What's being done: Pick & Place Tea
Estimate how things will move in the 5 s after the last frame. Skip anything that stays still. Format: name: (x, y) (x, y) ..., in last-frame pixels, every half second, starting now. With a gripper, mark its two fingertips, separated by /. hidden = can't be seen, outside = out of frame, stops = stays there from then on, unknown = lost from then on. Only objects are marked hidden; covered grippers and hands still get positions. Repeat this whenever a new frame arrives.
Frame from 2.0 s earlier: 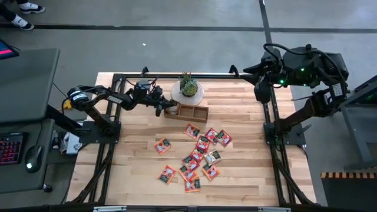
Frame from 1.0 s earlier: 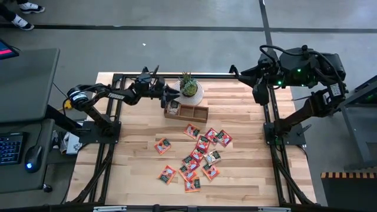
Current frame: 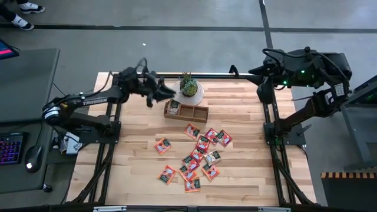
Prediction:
robot's left gripper: (177, 95)/(175, 98) (181, 125)/(179, 128) (185, 141)/(185, 144) (200, 151)/(200, 151) (211, 159)/(211, 159) (209, 154)/(209, 154) (209, 156)/(209, 156) stops
robot's right gripper: (245, 79)/(248, 74) (252, 78)/(255, 73) (246, 95)/(249, 92) (236, 118)/(239, 115) (231, 133)/(233, 131) (231, 143)/(233, 142) (228, 151)/(231, 150) (223, 156)/(226, 156) stops

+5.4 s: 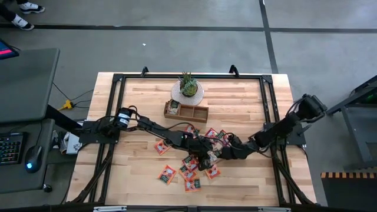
grey tea packet: (213, 155) (214, 155) (215, 155) (216, 151) (217, 135) (216, 121) (210, 117) (203, 114) (201, 112) stops
robot's left gripper: (210, 157)/(210, 157) (210, 157)/(210, 157) (209, 157)/(209, 157) (206, 147)/(206, 147) (198, 135)/(198, 135) (195, 123)/(195, 123) (198, 116)/(197, 118) (198, 106)/(196, 116) (201, 104)/(199, 114) (203, 103)/(201, 113) (203, 102)/(202, 111)
robot's right gripper: (218, 158)/(221, 158) (219, 158)/(219, 158) (219, 159)/(219, 159) (223, 155)/(223, 155) (224, 138)/(224, 138) (224, 123)/(224, 123) (219, 125)/(219, 125) (211, 115)/(211, 115) (210, 113)/(210, 113) stops

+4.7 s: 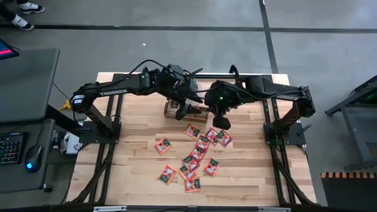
grey tea packet: (200, 110) (200, 109) (200, 108) (201, 107) (198, 103) (183, 89) (178, 99) (172, 108) stops
robot's left gripper: (203, 103)/(201, 113) (202, 104)/(202, 110) (200, 108)/(200, 108) (201, 106)/(201, 106) (199, 100)/(199, 100) (181, 83)/(181, 83) (173, 94)/(173, 94) (171, 103)/(171, 103) stops
robot's right gripper: (208, 111)/(208, 111) (208, 111)/(208, 111) (208, 111)/(208, 111) (207, 111)/(207, 110) (218, 102)/(220, 95) (230, 94)/(232, 88) (230, 92)/(233, 85) (228, 90)/(232, 84) (227, 87)/(231, 81) stops

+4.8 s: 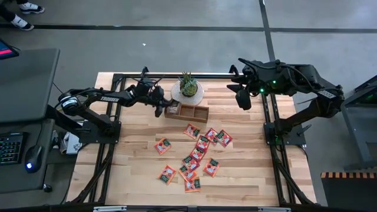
robot's left gripper: (173, 104)/(173, 104) (173, 104)/(174, 105) (178, 95)/(178, 100) (169, 94)/(169, 97) (159, 106)/(159, 106) (158, 116)/(158, 116) (173, 137)/(173, 137) (194, 164)/(194, 164) (215, 167)/(215, 167) (214, 170)/(214, 170) (211, 170)/(211, 170)
robot's right gripper: (227, 87)/(231, 81) (227, 85)/(231, 80) (227, 88)/(230, 82) (230, 97)/(232, 91) (224, 103)/(226, 96) (227, 114)/(227, 107) (228, 126)/(228, 120) (227, 133)/(229, 129) (226, 139)/(227, 135) (226, 141)/(227, 137) (227, 144)/(228, 139)

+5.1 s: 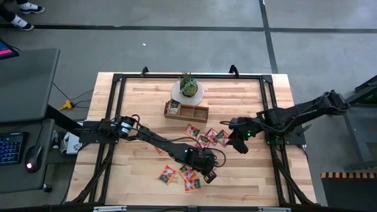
orange tea packet: (210, 167) hidden hidden (211, 167) (211, 167) (212, 167) (214, 168) (215, 167) (217, 165) (221, 163) (221, 139)
robot's left gripper: (210, 170)/(210, 170) (210, 171)/(210, 171) (209, 169)/(209, 169) (208, 172)/(208, 172) (208, 172)/(208, 172) (209, 172)/(209, 172) (210, 172)/(210, 172) (211, 172)/(211, 173) (203, 165)/(207, 172) (188, 148)/(193, 155) (178, 137)/(183, 145)
robot's right gripper: (227, 145)/(228, 140) (226, 146)/(228, 141) (223, 158)/(226, 154) (222, 164)/(226, 160) (221, 165)/(224, 161) (216, 169)/(219, 166) (219, 167)/(219, 167) (220, 168)/(220, 168) (220, 167)/(220, 167) (225, 163)/(225, 163) (228, 139)/(228, 139)

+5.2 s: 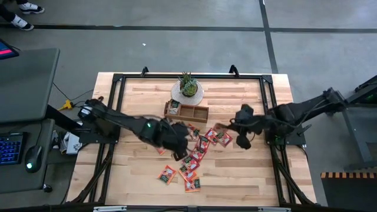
orange tea packet: (220, 128) (208, 115) (195, 102) (191, 105) (186, 109) (186, 110) stops
robot's left gripper: (181, 133)/(185, 141) (183, 114)/(184, 121) (177, 109)/(177, 114) (169, 110)/(168, 114) (168, 112)/(167, 117) (168, 113)/(167, 117) (168, 113)/(167, 117) (168, 113)/(167, 117) (164, 115)/(164, 118) (157, 128)/(158, 131) (158, 140)/(158, 142)
robot's right gripper: (226, 127)/(226, 127) (216, 105)/(216, 105) (200, 101)/(200, 101) (192, 101)/(192, 101) (188, 105)/(188, 105) (189, 104)/(189, 104) (192, 108)/(192, 108) (191, 109)/(192, 108) (192, 105)/(194, 100) (188, 110)/(189, 104) (180, 121)/(182, 114)

